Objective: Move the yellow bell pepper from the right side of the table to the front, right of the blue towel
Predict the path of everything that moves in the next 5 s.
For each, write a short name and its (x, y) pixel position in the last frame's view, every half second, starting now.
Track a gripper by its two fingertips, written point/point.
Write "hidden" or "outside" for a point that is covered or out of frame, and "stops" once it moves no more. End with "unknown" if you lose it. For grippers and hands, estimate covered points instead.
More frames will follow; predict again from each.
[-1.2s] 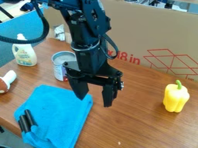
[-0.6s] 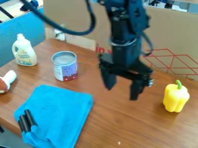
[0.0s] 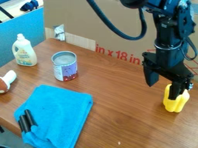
yellow bell pepper: (176, 97) (176, 97) (176, 97) (176, 97) (172, 93) (160, 85) (149, 77) (139, 100) (128, 122) (123, 135) (123, 137)
black robot gripper: (150, 86)/(172, 99) (153, 86)/(174, 98) (157, 85)/(178, 97) (162, 86)/(182, 97) (163, 85)/(177, 93) (157, 82)/(166, 87) (152, 78)/(156, 81) (139, 99)/(143, 101) (126, 120)/(130, 122) (120, 133)/(124, 135) (116, 135)/(124, 136)

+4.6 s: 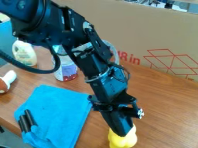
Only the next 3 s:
yellow bell pepper: (123, 137) (123, 137) (124, 138) (125, 138) stops
black robot gripper: (119, 135)/(123, 136) (115, 135)/(124, 137) (110, 134)/(125, 137) (101, 113)/(122, 119) (91, 85)/(113, 93) (84, 70)/(104, 79) (83, 70)/(103, 79)

